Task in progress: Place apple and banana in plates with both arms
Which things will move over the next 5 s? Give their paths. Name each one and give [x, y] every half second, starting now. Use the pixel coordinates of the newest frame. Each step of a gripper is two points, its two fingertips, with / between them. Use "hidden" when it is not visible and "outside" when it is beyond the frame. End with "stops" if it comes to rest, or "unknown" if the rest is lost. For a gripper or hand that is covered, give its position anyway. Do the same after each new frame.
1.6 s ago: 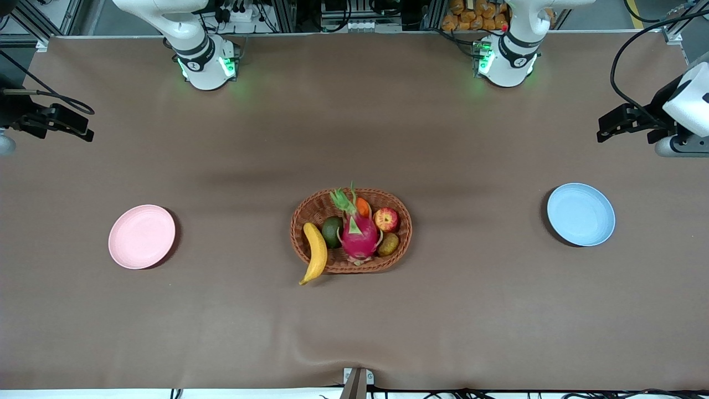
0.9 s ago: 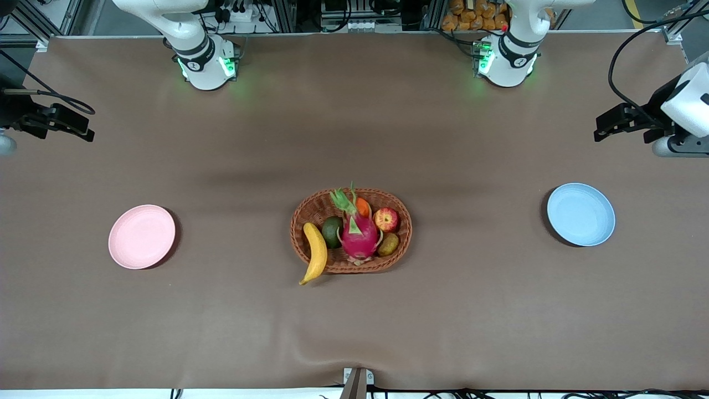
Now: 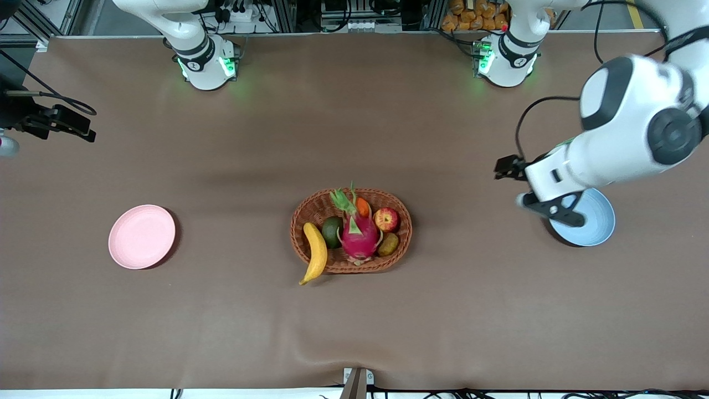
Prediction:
red apple: [387, 219] [387, 219] [387, 219] [387, 219] [386, 219] [386, 219] [385, 217] [384, 214] [384, 212] [423, 211] [482, 211]
robot's left gripper: [500, 175]/[535, 189] [452, 193]/[482, 211] [416, 203]/[442, 222] [392, 207]/[416, 226] [385, 210]/[409, 229] [376, 208]/[400, 227] [372, 209]/[395, 228] [371, 209]/[392, 226] [374, 210]/[392, 223] [393, 196]/[413, 210] [459, 215]/[481, 224]
robot's right gripper: [50, 135]/[93, 138] [52, 138]/[95, 141] [63, 148]/[104, 151] [79, 164]/[118, 165] [112, 185]/[147, 184] [156, 212]/[189, 208] [172, 228]/[203, 225] [195, 243]/[226, 239] [223, 256]/[253, 252] [241, 260]/[271, 255] [255, 266]/[285, 261]

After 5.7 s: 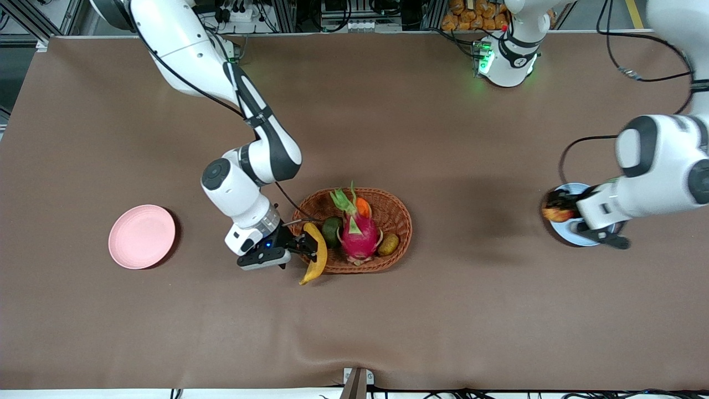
red apple: [558, 211] [585, 210] stops
yellow banana: [316, 253] [316, 253] [316, 253] [314, 252] [311, 250] [304, 243] [255, 224] [180, 217] [132, 214] [143, 218] [153, 221]
robot's left gripper: [549, 206]/[573, 214] [578, 204]/[598, 214] [580, 206]/[598, 217] [577, 204]/[599, 218] [583, 212]/[608, 227] [597, 212]/[625, 229] [593, 211]/[623, 228] [582, 199]/[619, 215] [586, 172]/[628, 178] [612, 133]/[658, 137] [621, 119]/[669, 122]
robot's right gripper: [285, 266]/[314, 260] [298, 261]/[326, 256] [301, 261]/[329, 256] [311, 262]/[324, 260] [310, 264]/[323, 262] [303, 251]/[316, 250] [252, 233]/[265, 234] [176, 227]/[190, 228] [129, 223]/[141, 223] [135, 233]/[148, 233] [122, 235]/[150, 235]

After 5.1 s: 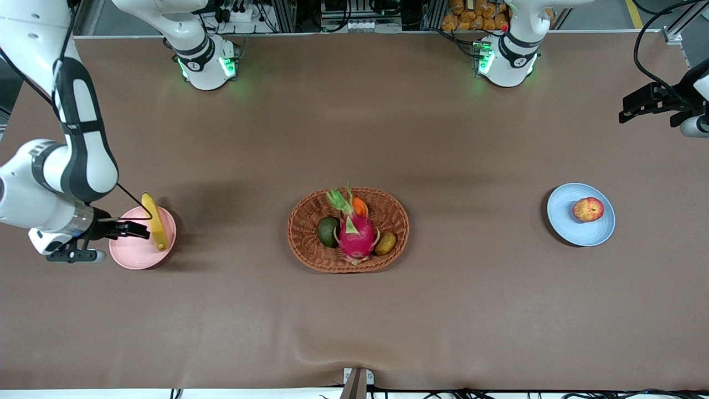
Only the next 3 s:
robot's left gripper: [622, 120]/[669, 122] [613, 123]/[659, 120] stops
robot's right gripper: [118, 236]/[147, 235] [95, 218]/[127, 215] [85, 191]/[119, 186] [78, 158]/[117, 154] [56, 128]/[99, 126] [52, 125]/[96, 125] [44, 130]/[88, 131]

